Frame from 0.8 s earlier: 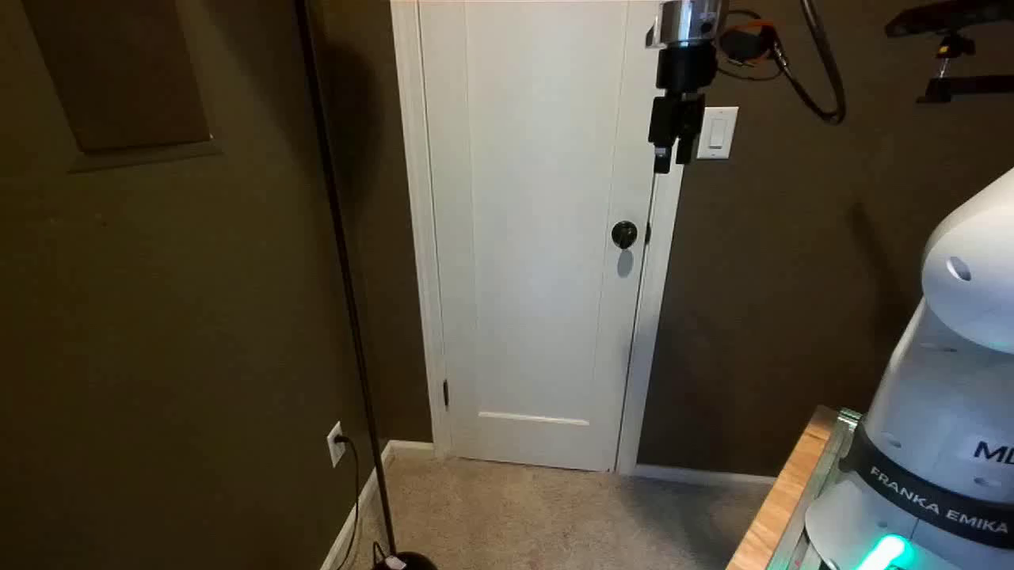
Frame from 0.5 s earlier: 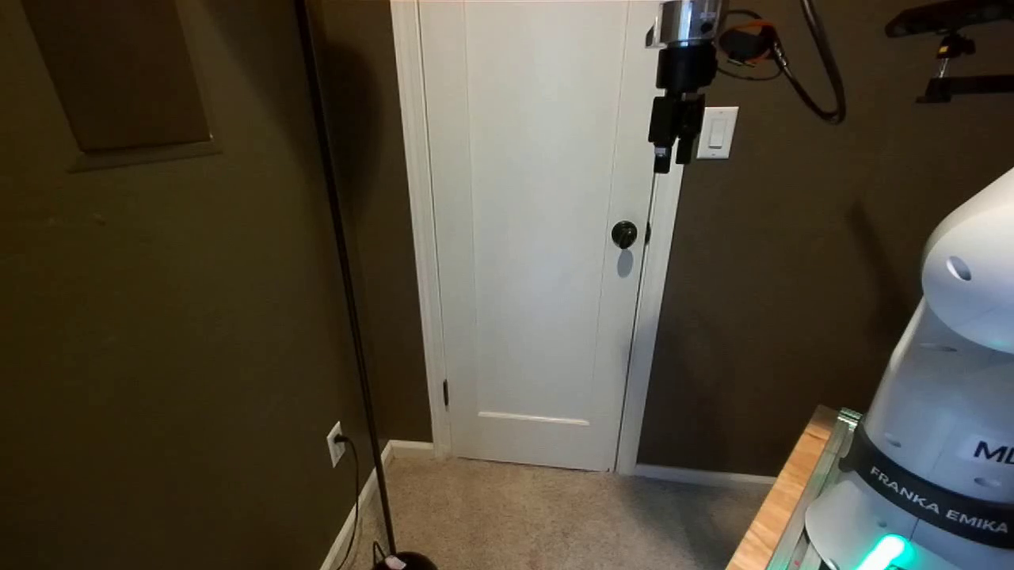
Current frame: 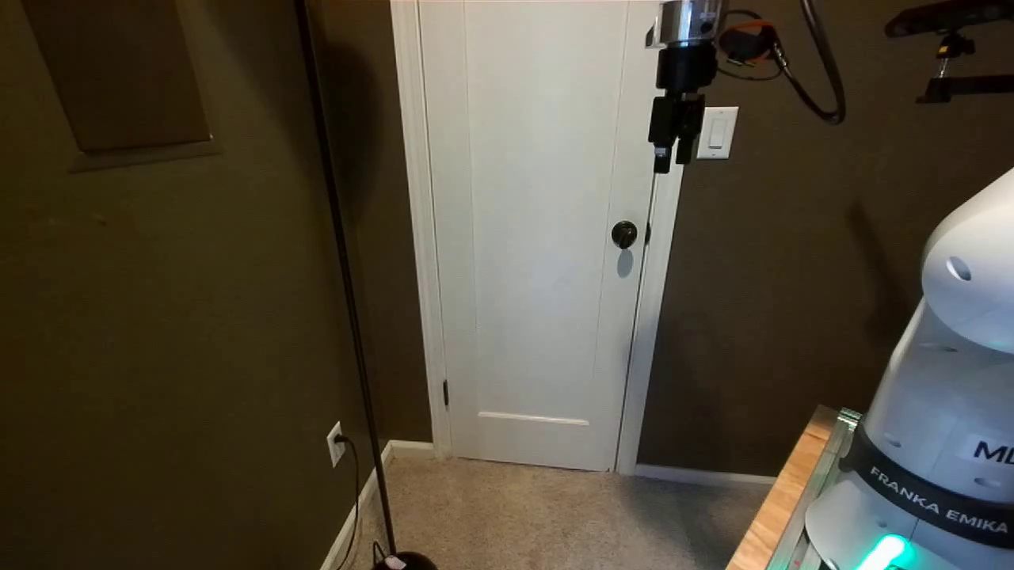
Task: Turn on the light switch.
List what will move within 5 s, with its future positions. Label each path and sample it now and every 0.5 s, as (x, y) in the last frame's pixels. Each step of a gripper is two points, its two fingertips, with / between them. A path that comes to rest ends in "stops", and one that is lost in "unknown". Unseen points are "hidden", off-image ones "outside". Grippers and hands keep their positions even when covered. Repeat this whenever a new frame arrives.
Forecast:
gripper: (683, 164)/(662, 172) (694, 165)/(668, 173) (714, 163)/(682, 168) (708, 160)/(696, 162) (728, 146)/(727, 146) (724, 147)/(723, 147) (706, 154)/(706, 154) (712, 151)/(711, 151) stops

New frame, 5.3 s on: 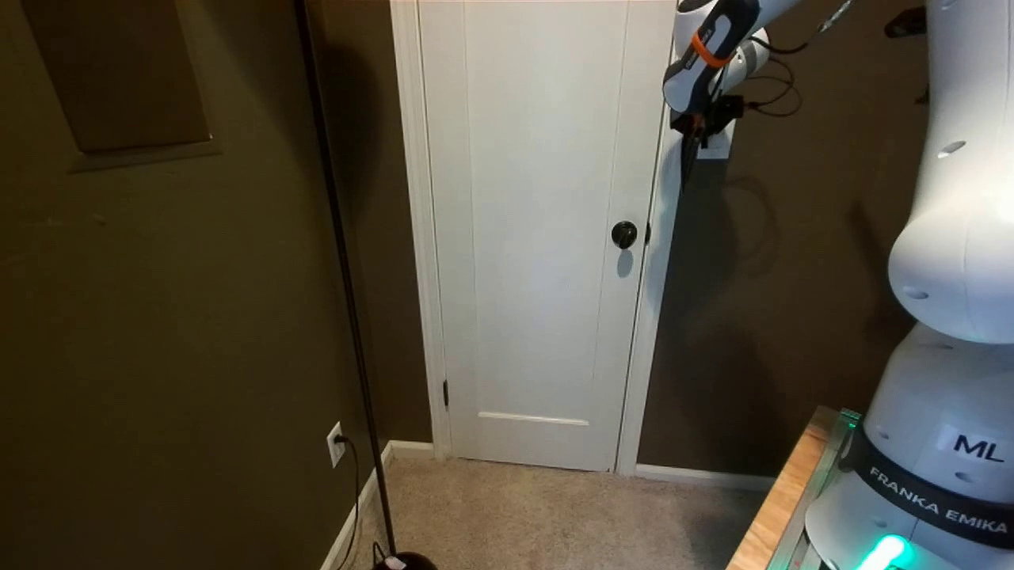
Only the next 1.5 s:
gripper: (706, 143)/(706, 144) (703, 136)/(684, 139) (697, 127)/(657, 132) (693, 128)/(656, 132)

